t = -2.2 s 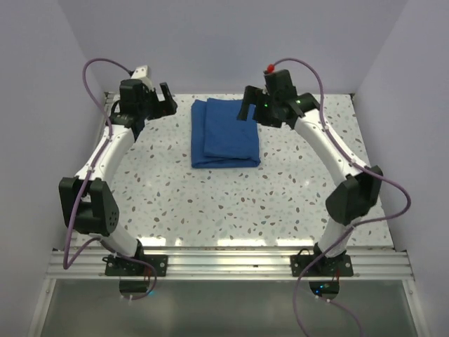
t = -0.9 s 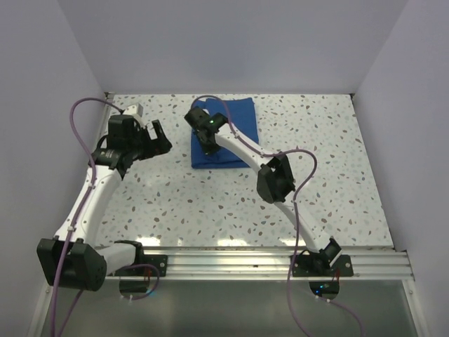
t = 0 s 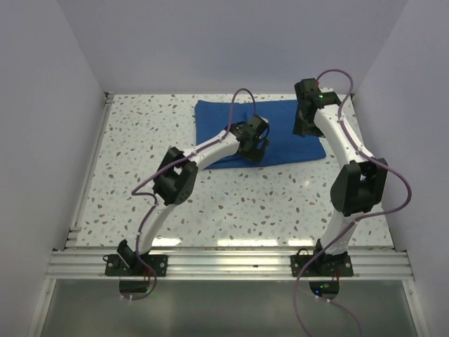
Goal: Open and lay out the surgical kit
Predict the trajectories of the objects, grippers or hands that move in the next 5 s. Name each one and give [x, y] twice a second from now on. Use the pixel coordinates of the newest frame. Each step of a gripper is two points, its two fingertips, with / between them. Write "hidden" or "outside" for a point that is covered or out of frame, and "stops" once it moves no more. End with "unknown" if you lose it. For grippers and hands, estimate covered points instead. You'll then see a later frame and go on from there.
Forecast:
blue surgical drape: [258, 133] [258, 133] [258, 133] [242, 132] [230, 135] [230, 135] [230, 135] [230, 135] [238, 146] [244, 158] [243, 165]
robot's left gripper: [236, 152]/[255, 160] [241, 150]/[247, 152] [235, 143]/[235, 143] [145, 133]/[164, 130] [131, 159]/[156, 153] [136, 179]/[160, 170] [137, 181]/[160, 172] [135, 171]/[159, 162] [144, 162]/[167, 155] [137, 158]/[160, 147] [145, 198]/[165, 186]
robot's right gripper: [306, 135]/[331, 139] [308, 129]/[334, 134] [302, 122]/[327, 128] [286, 111]/[308, 117] [290, 96]/[308, 106] [295, 106]/[309, 114] [303, 112]/[303, 112] [291, 107]/[291, 107] [311, 161]/[311, 161] [320, 194]/[344, 211] [312, 194]/[337, 208]

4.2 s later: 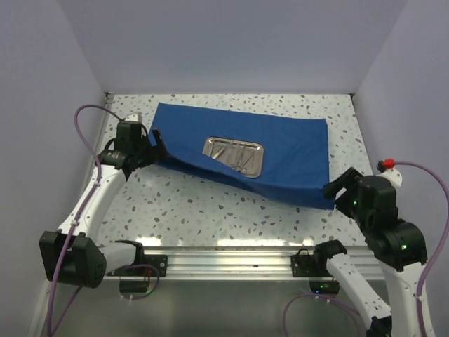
blue surgical drape: [244, 153] [244, 160] [243, 168] [243, 173] [239, 177] [233, 182] [232, 183] [232, 183] [232, 176] [229, 168] [228, 166]
steel instrument tray: [232, 157] [232, 158] [232, 158] [232, 158] [232, 158] [232, 160] [232, 160] [232, 160] [233, 155] [226, 146] [224, 143]
steel tweezers: [218, 154] [218, 154] [218, 155] [218, 155] [218, 156] [217, 158] [217, 159] [217, 159] [218, 155] [212, 147] [210, 145]
steel tweezers: [228, 156] [228, 156] [228, 157] [228, 157] [228, 158] [227, 159] [227, 160] [227, 160] [227, 155] [220, 147] [217, 145]
ring-handled steel forceps: [239, 161] [239, 161] [239, 162] [239, 162] [239, 163] [239, 164] [239, 164] [239, 164] [240, 159] [234, 149] [232, 146]
steel scalpel handle: [234, 155] [234, 156] [234, 156] [234, 157] [234, 157] [234, 158] [234, 159] [234, 159] [234, 155] [227, 146] [224, 143]
steel scalpel handle: [211, 152] [211, 152] [211, 153] [211, 153] [211, 153] [210, 155] [210, 156] [210, 156] [212, 152] [206, 145] [203, 143]
steel surgical scissors: [246, 164] [246, 164] [246, 165] [246, 165] [246, 165] [246, 167] [246, 167] [246, 167] [246, 161] [240, 151] [238, 147]
robot's left gripper: [144, 161]/[167, 153] [135, 163]/[157, 150] [149, 195]/[169, 184] [166, 177]/[166, 177] [160, 194]/[160, 194] [149, 226]/[174, 218] [140, 167]/[162, 159] [139, 153]/[157, 147] [158, 135]/[158, 135] [151, 131]/[151, 131] [127, 130]/[143, 118]
robot's right gripper: [326, 184]/[343, 197] [318, 195]/[343, 211] [311, 192]/[337, 206] [309, 190]/[335, 202] [305, 180]/[331, 189] [307, 168]/[330, 178] [308, 158]/[328, 172] [320, 154]/[337, 167] [320, 148]/[320, 148] [310, 128]/[310, 128] [307, 117]/[322, 129]

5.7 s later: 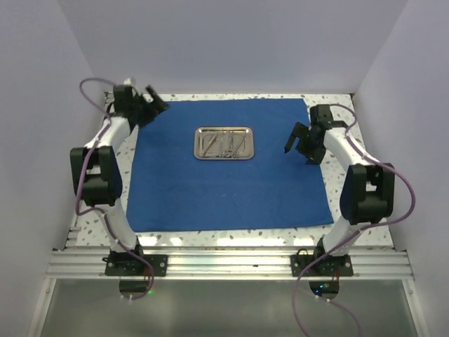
robot's left gripper: [154, 119]/[169, 107] [201, 119]/[209, 119] [206, 135]/[213, 136] [205, 143]/[211, 144] [206, 146]/[209, 146] [208, 146]/[209, 146] [206, 133]/[207, 133] [202, 139]/[213, 140] [204, 146]/[211, 147] [211, 145]/[211, 145] [206, 140]/[206, 140]
robot's right gripper: [287, 152]/[306, 162] [287, 159]/[307, 167] [292, 168]/[313, 176] [293, 173]/[314, 181] [294, 173]/[315, 181] [294, 174]/[316, 182] [298, 174]/[320, 183] [303, 175]/[326, 185] [296, 180]/[319, 188] [296, 182]/[320, 189] [283, 163]/[305, 170]

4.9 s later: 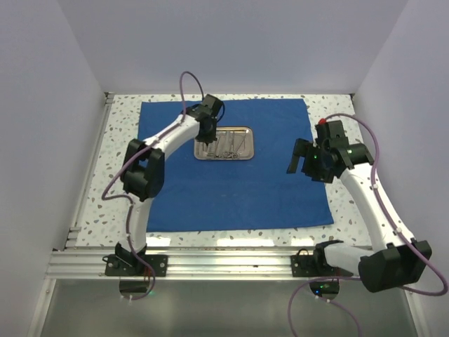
steel tweezers: [208, 142] [200, 164] [192, 187] [184, 207] stops
ring-handled steel forceps: [232, 146] [232, 146] [232, 146] [232, 146] [232, 146] [233, 146] [237, 170] [236, 206] [236, 211] stops
robot's left gripper: [208, 142]/[208, 142] [192, 191]/[192, 191] [175, 204]/[199, 202] [171, 201]/[195, 199] [168, 201]/[192, 198] [168, 199]/[192, 197] [175, 184]/[200, 184] [198, 141]/[221, 141] [203, 146]/[219, 146] [212, 144]/[217, 144] [216, 137]/[216, 137]
robot's right gripper: [288, 171]/[311, 178] [247, 141]/[260, 144] [226, 131]/[235, 133] [228, 143]/[236, 144] [231, 146]/[231, 146] [232, 147]/[232, 147] [238, 159]/[238, 159] [223, 204]/[240, 204] [232, 179]/[252, 179] [255, 170]/[275, 173] [258, 171]/[277, 173]

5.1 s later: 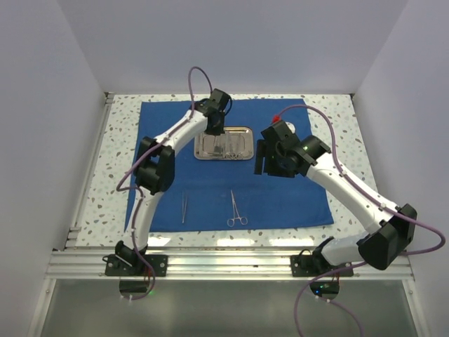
steel tweezers: [215, 138] [202, 160] [189, 186] [179, 208] stops
steel scalpel handle: [224, 143] [224, 143] [224, 143] [224, 143] [226, 143] [229, 143] [229, 143] [229, 143] [229, 143] [238, 141] [265, 165]
robot's left gripper: [216, 134]/[216, 134] [184, 167]/[184, 167] [168, 202]/[191, 200] [168, 201]/[191, 199] [168, 202]/[191, 200] [170, 200]/[194, 198] [170, 201]/[193, 199] [168, 200]/[192, 200] [167, 200]/[190, 199] [167, 192]/[191, 192] [184, 156]/[207, 156]
robot's right gripper: [257, 171]/[277, 173] [228, 140]/[242, 142] [218, 138]/[224, 139] [217, 130]/[223, 132] [223, 130]/[232, 132] [225, 123]/[234, 125] [228, 133]/[237, 134] [224, 129]/[232, 131] [228, 131]/[229, 131] [237, 133]/[237, 133] [270, 154]/[270, 154]

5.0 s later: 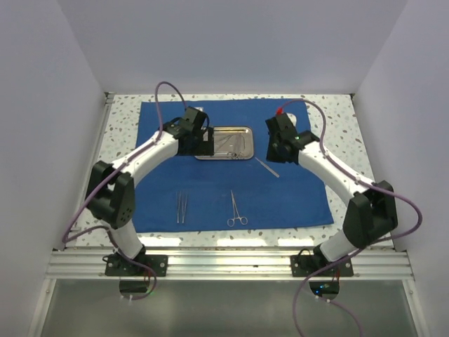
steel scalpel handle: [267, 167] [267, 167] [267, 167] [267, 167] [266, 167] [269, 167] [275, 165] [289, 205] [287, 209] stops
steel scalpel handle: hidden hidden hidden hidden hidden hidden [203, 143] [203, 143] [203, 143] [202, 143] [194, 143]
robot's left gripper: [186, 154]/[209, 154] [195, 149]/[217, 148] [181, 153]/[205, 151] [180, 157]/[203, 156] [180, 157]/[204, 156] [179, 156]/[203, 155] [188, 146]/[211, 144] [199, 135]/[220, 134] [198, 138]/[216, 138] [203, 137]/[208, 137] [201, 130]/[201, 130]
robot's right gripper: [272, 158]/[272, 158] [263, 166]/[277, 166] [265, 162]/[276, 163] [261, 164]/[273, 165] [261, 167]/[269, 167] [268, 167]/[268, 167] [275, 163]/[275, 163] [289, 205]/[290, 205] [283, 197]/[297, 199] [286, 199]/[300, 201] [275, 179]/[289, 181]

